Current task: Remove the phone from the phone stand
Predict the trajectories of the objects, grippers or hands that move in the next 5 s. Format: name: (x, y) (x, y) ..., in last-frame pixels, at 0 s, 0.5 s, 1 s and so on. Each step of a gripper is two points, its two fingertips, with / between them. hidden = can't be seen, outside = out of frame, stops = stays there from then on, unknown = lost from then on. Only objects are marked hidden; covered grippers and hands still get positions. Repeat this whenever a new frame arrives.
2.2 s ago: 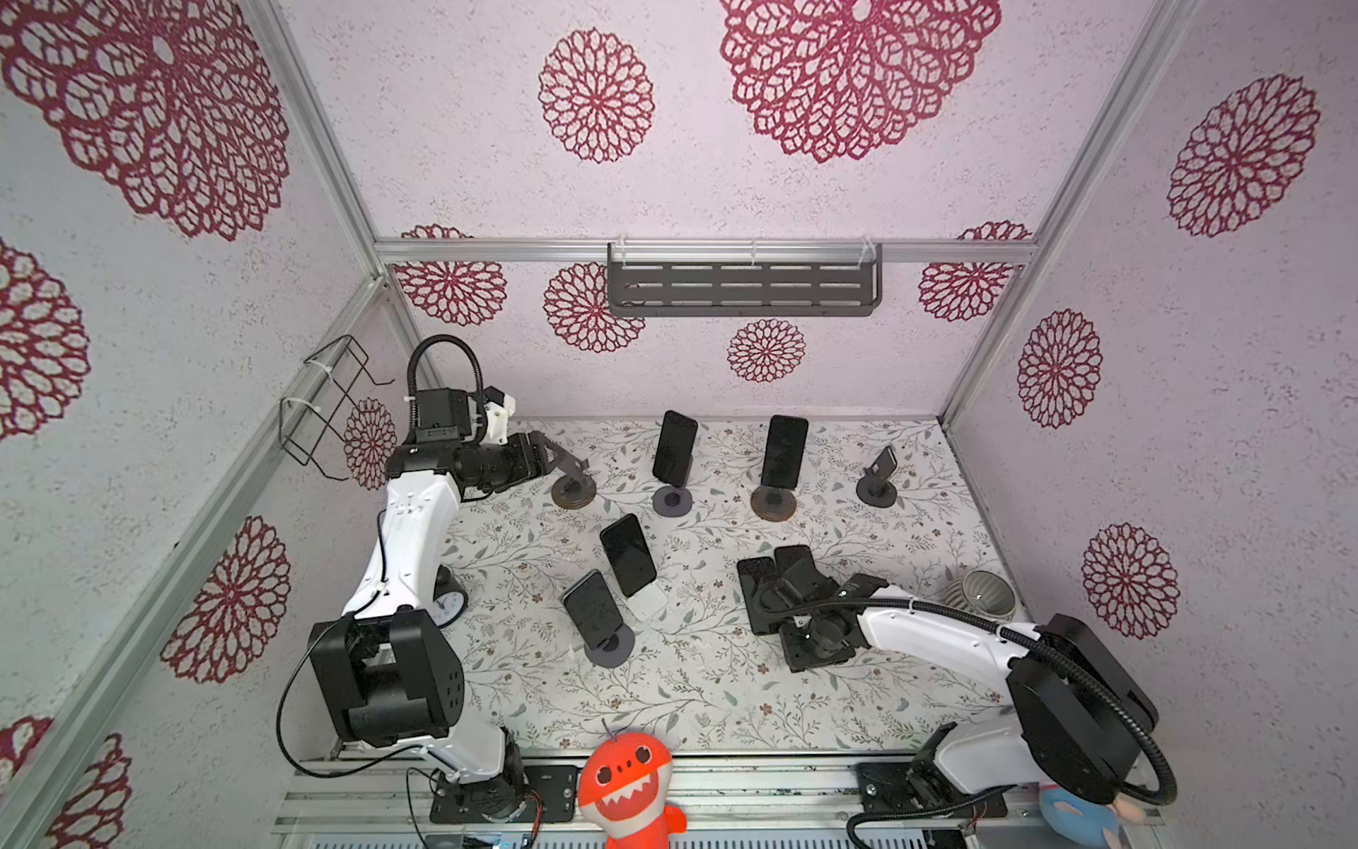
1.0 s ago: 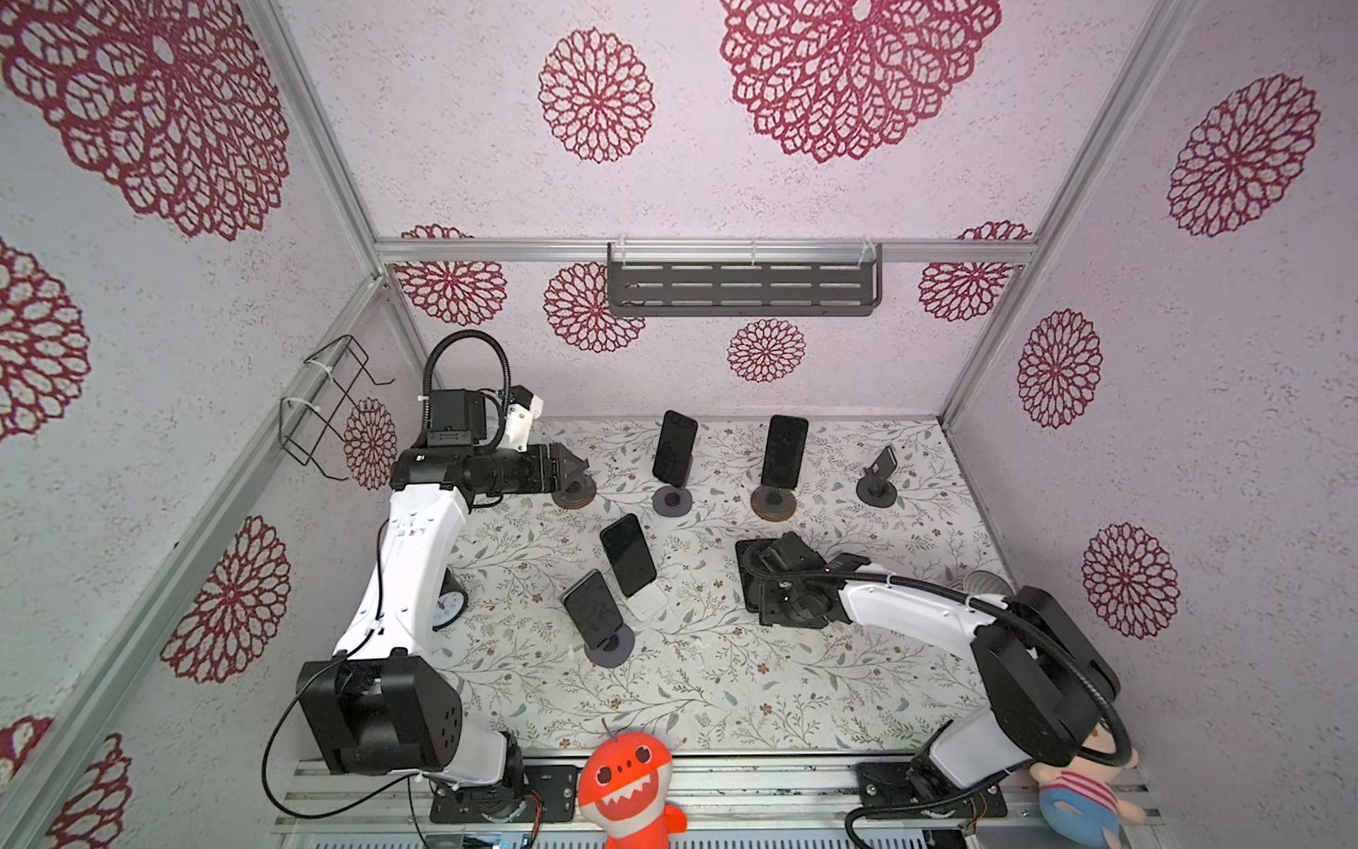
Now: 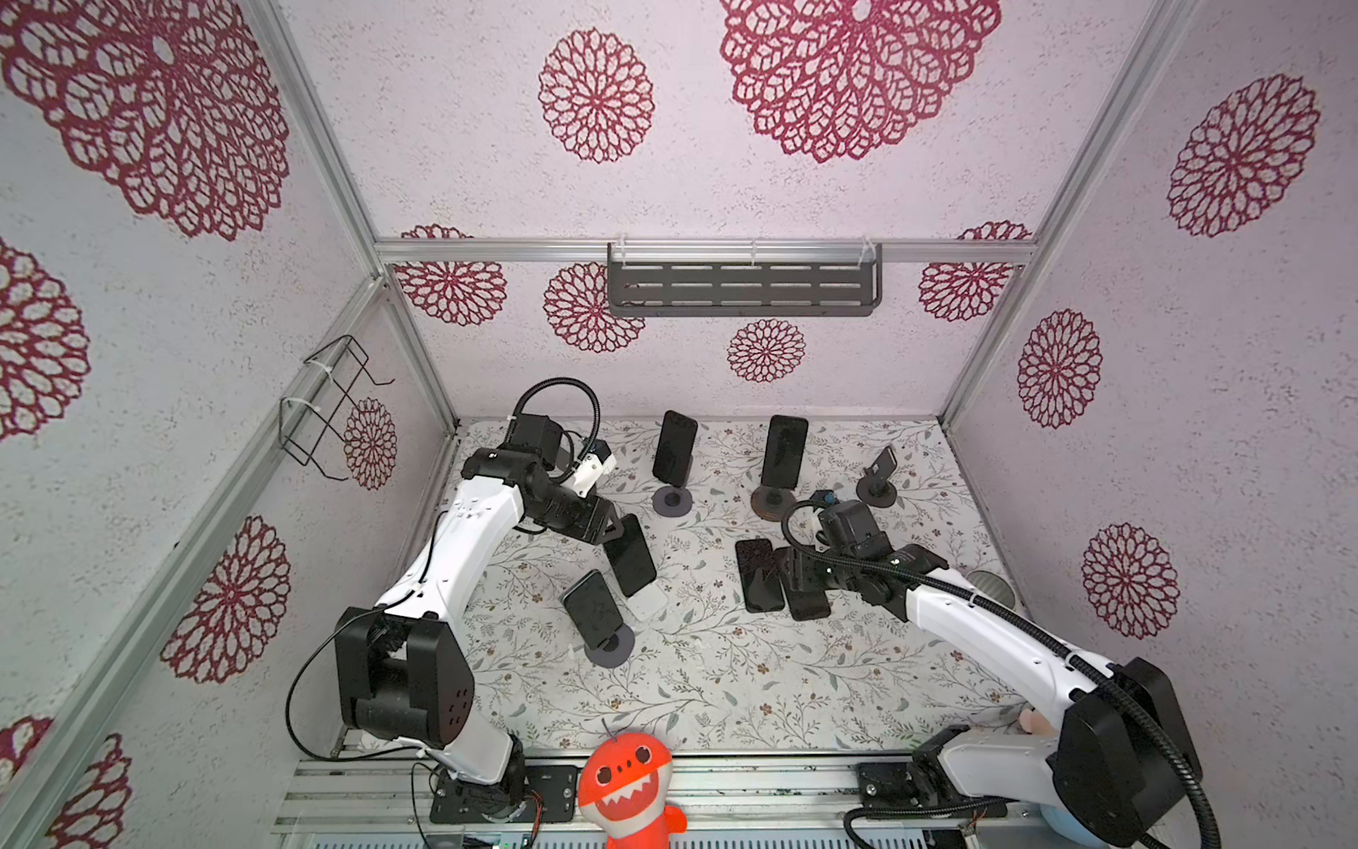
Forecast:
black smartphone: (628, 554) (628, 554) (632, 552) (639, 524) (682, 521) (703, 516) (707, 518) (708, 518) (755, 523) (823, 535) (839, 552)
robot's left gripper: (599, 526)/(622, 533) (608, 535)/(619, 538) (615, 537)/(620, 538) (616, 514)/(620, 516) (658, 501)/(661, 503) (678, 499)/(682, 500) (682, 496)/(686, 497) (680, 490)/(692, 495) (662, 476)/(693, 487) (636, 491)/(672, 509) (620, 490)/(658, 505)
robot's right gripper: (784, 564)/(818, 563) (786, 573)/(820, 572) (785, 575)/(819, 573) (781, 574)/(814, 570) (739, 549)/(762, 533) (711, 552)/(745, 516) (690, 540)/(721, 508) (691, 535)/(721, 505) (736, 523)/(770, 501) (827, 552)/(866, 542) (833, 570)/(870, 562)

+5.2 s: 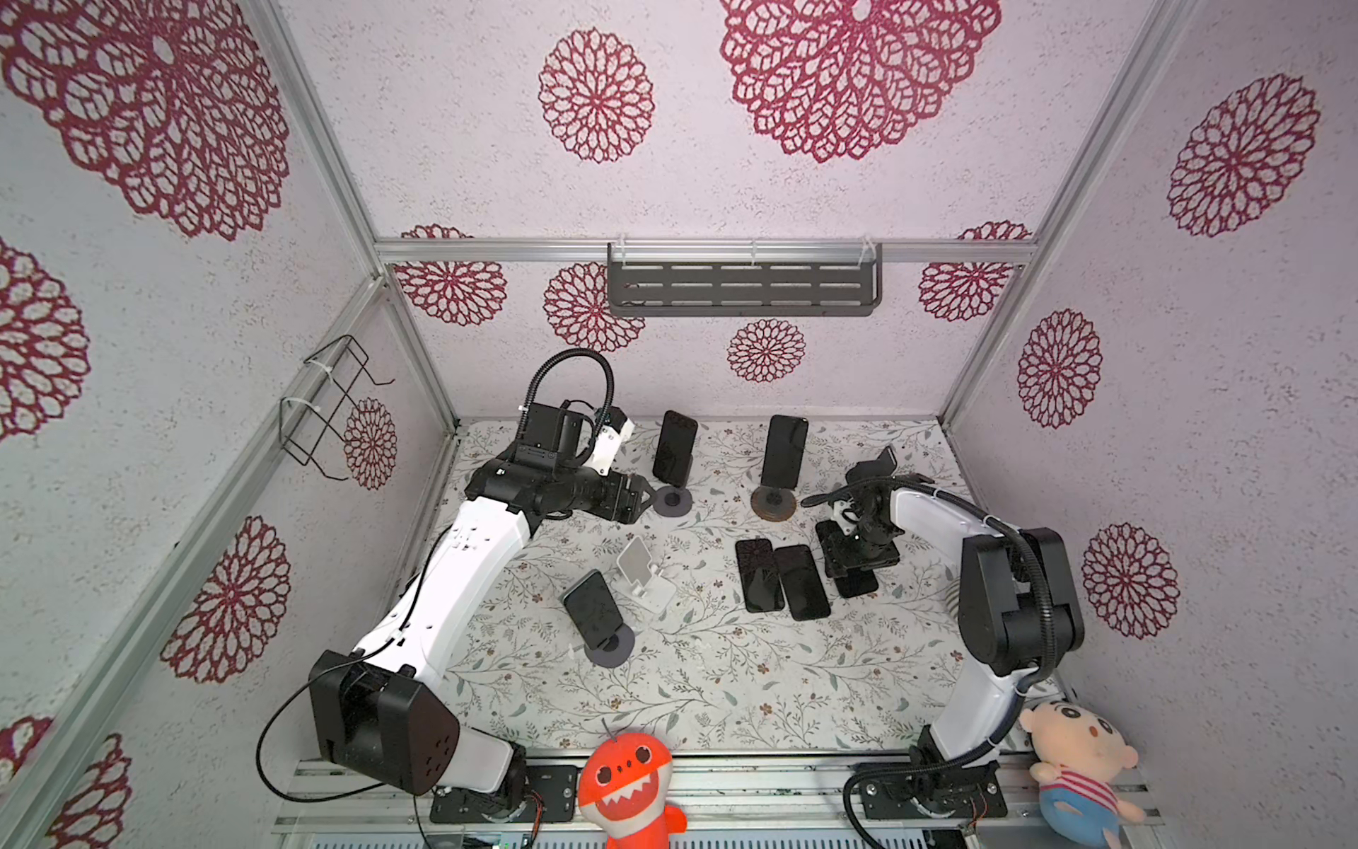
robot's left gripper: (615, 484)/(654, 497) (613, 484)/(653, 495) (614, 485)/(654, 496) (614, 485)/(654, 497) (616, 487)/(655, 498) (616, 488)/(656, 499) (612, 491)/(653, 504) (577, 507)/(617, 515) (565, 586)/(601, 585) (573, 593)/(595, 594) (580, 593)/(590, 593)
robot's right gripper: (831, 574)/(866, 567) (830, 580)/(864, 574) (828, 582)/(862, 577) (826, 582)/(862, 577) (824, 581)/(859, 577) (816, 578)/(849, 577) (826, 550)/(865, 550) stops

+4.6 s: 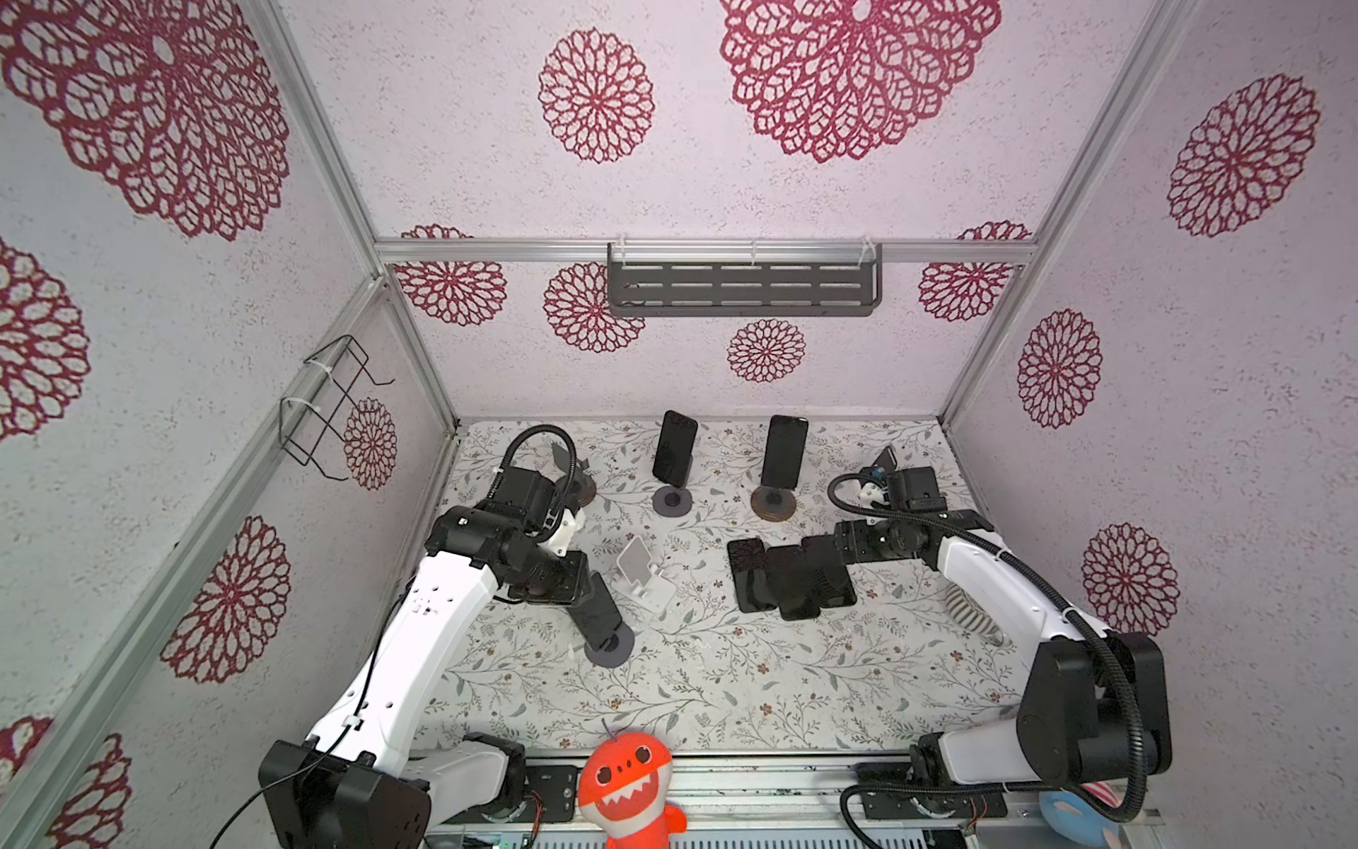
black smartphone: (592, 607) (594, 606) (600, 591) (650, 570) (697, 572) (709, 572) (717, 566) (744, 521) (738, 510) (740, 514) (732, 519)
robot's left gripper: (575, 593)/(594, 594) (581, 593)/(589, 593) (584, 573)/(590, 573) (642, 545)/(646, 547) (686, 547)/(689, 550) (691, 542)/(693, 546) (684, 522)/(704, 556) (685, 520)/(713, 531) (711, 500)/(730, 507) (731, 505)/(735, 506) (722, 513)/(726, 514)
robot's right gripper: (832, 544)/(872, 541) (832, 548)/(871, 544) (823, 548)/(859, 542) (763, 565)/(781, 542) (723, 579)/(729, 551) (715, 573)/(716, 561) (716, 570)/(717, 566) (747, 525)/(749, 524) (742, 513)/(743, 512) (741, 514)/(742, 511) (748, 508)/(758, 503)

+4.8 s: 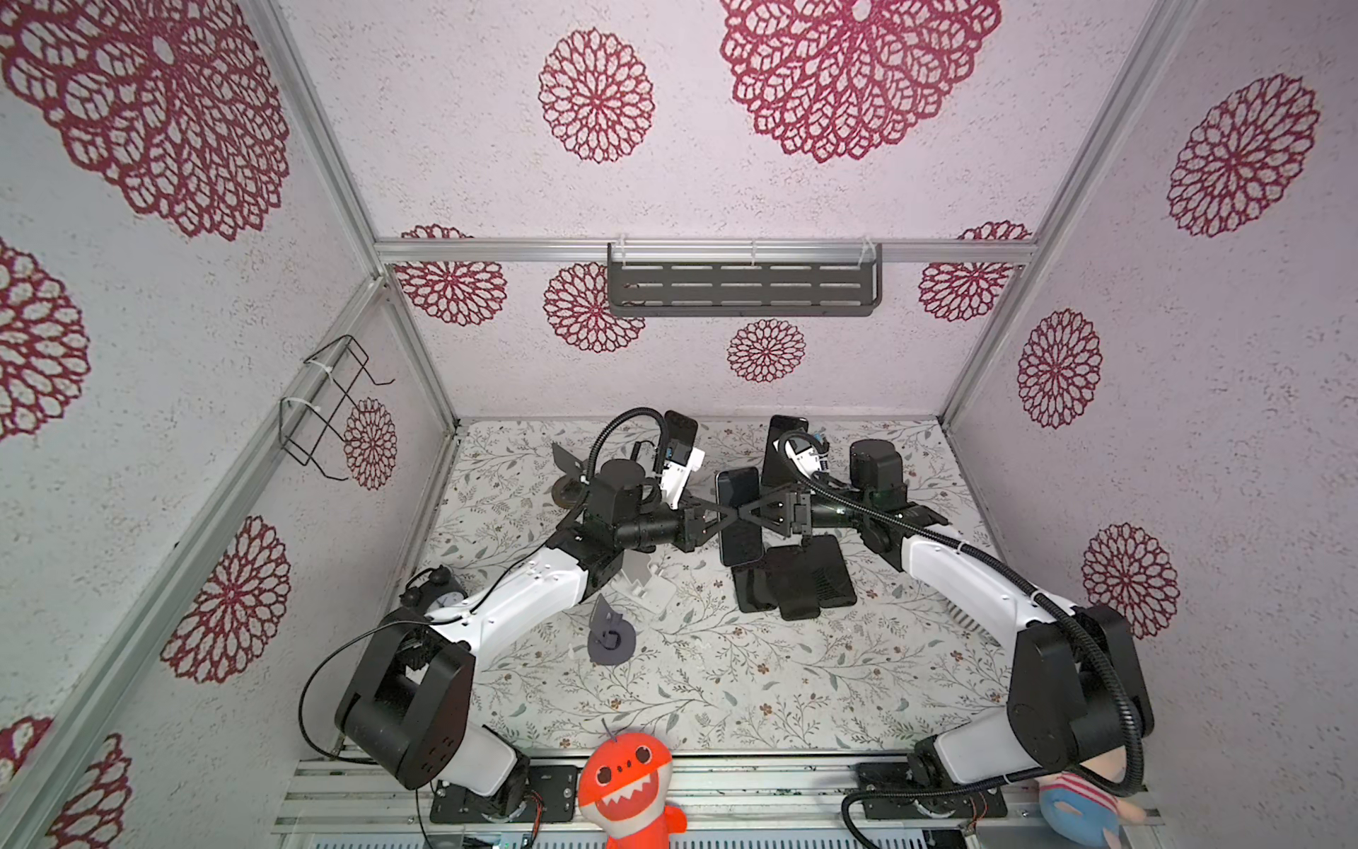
black smartphone: (741, 516) (721, 522) (715, 560) (720, 571) (724, 573) (725, 573) (724, 573) (715, 576) stops
robot's left gripper: (732, 513)/(735, 514) (716, 519)/(721, 519) (710, 556)/(715, 555) (714, 562)/(719, 561) (715, 568)/(719, 567) (711, 568)/(716, 566) (711, 567)/(719, 564) (694, 577)/(724, 566) (684, 573)/(722, 562) (685, 543)/(727, 537) (683, 551)/(728, 553)
robot's right gripper: (740, 511)/(744, 506) (769, 518)/(789, 513) (805, 549)/(831, 542) (811, 556)/(838, 548) (812, 555)/(839, 547) (814, 555)/(841, 547) (814, 555)/(842, 547) (814, 556)/(841, 548) (813, 551)/(844, 543) (827, 525)/(858, 522) (832, 453)/(850, 453)

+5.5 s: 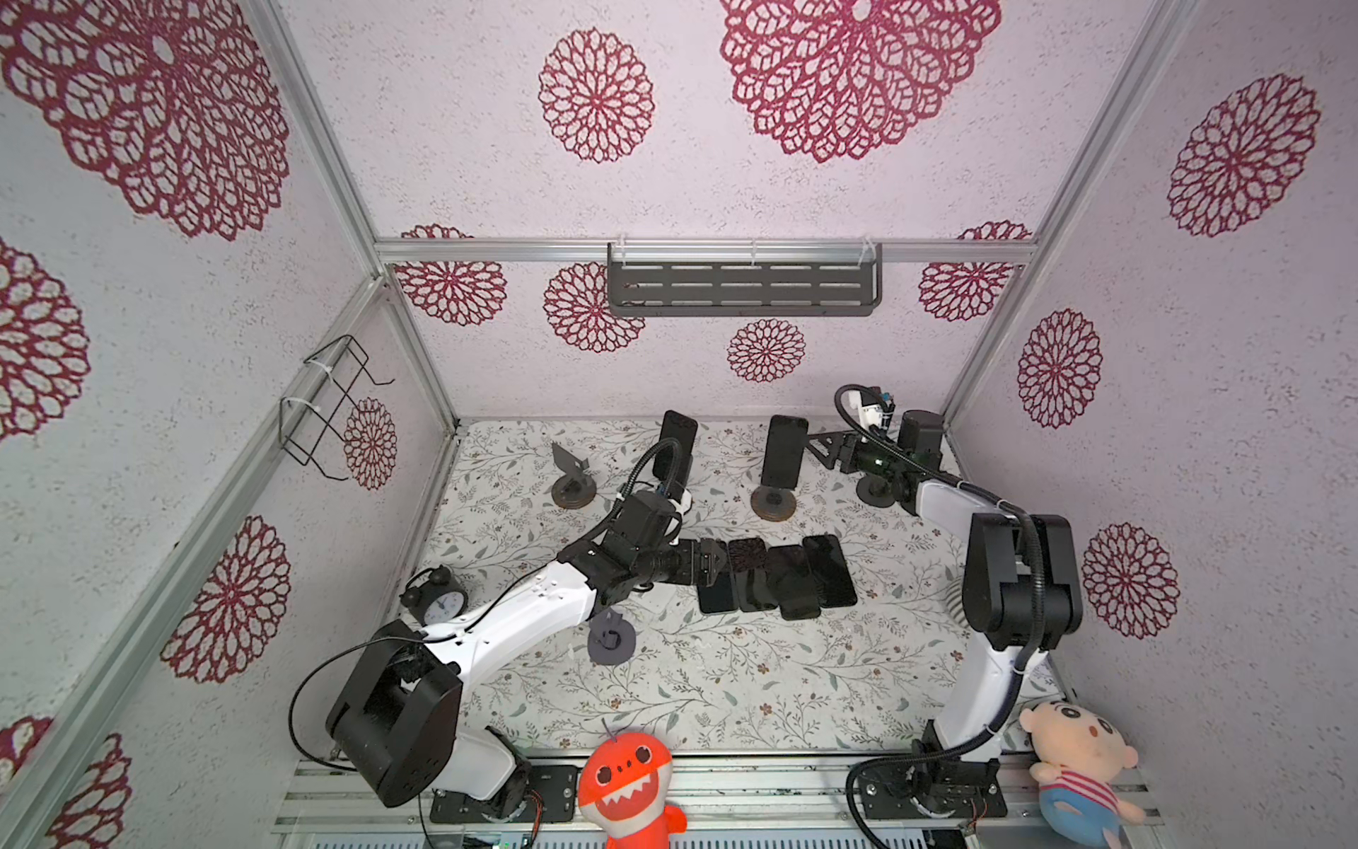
black smartphone: (783, 452) (783, 452) (783, 452) (782, 452) (781, 450) (789, 468) (777, 532) (772, 530) (769, 530) (758, 556) (750, 599)
robot's left gripper: (683, 556)/(725, 559) (686, 562)/(727, 565) (687, 563)/(728, 566) (686, 565)/(727, 567) (687, 560)/(728, 563) (696, 503)/(730, 506) (727, 516)/(756, 519) (764, 524)/(774, 525) (769, 524)/(772, 524) (746, 557)/(749, 556) (754, 589)/(759, 588)
robot's right gripper: (804, 438)/(820, 436) (799, 424)/(808, 423) (794, 423)/(799, 423) (795, 425)/(797, 425) (799, 420)/(800, 421) (810, 435)/(813, 434) (794, 506)/(795, 506) (788, 497)/(787, 497) (792, 491)/(788, 491) (808, 487)/(830, 484) (838, 524)/(872, 529)

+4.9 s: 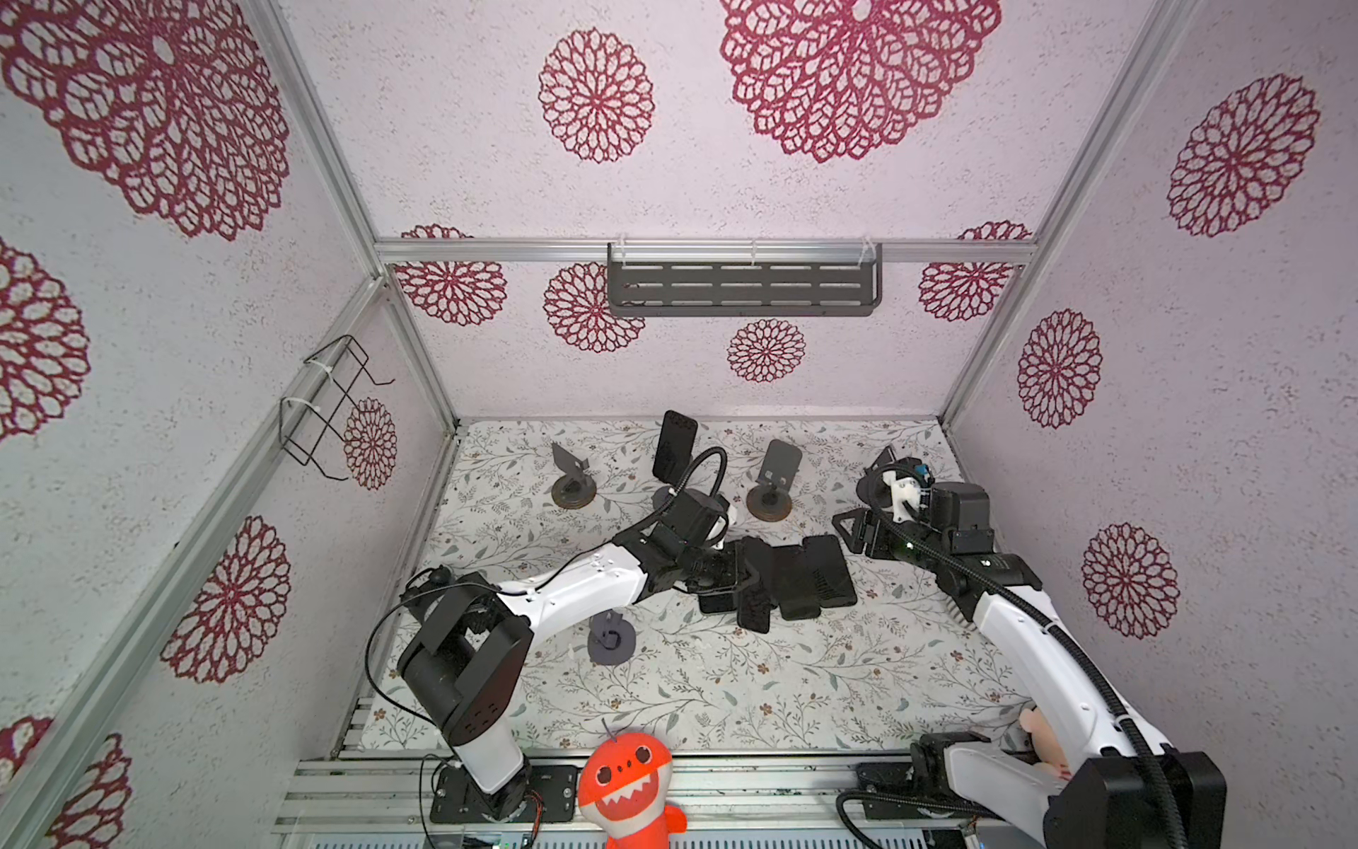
black smartphone: (753, 586) (736, 654) stops
robot's left gripper: (753, 578)/(757, 578) (734, 647)/(739, 646) (724, 656)/(729, 654) (724, 655)/(732, 651) (714, 664)/(735, 652) (709, 660)/(737, 648) (719, 597)/(764, 596) (649, 447)/(698, 459) (652, 435)/(692, 453) (659, 426)/(697, 447) (665, 431)/(695, 445)

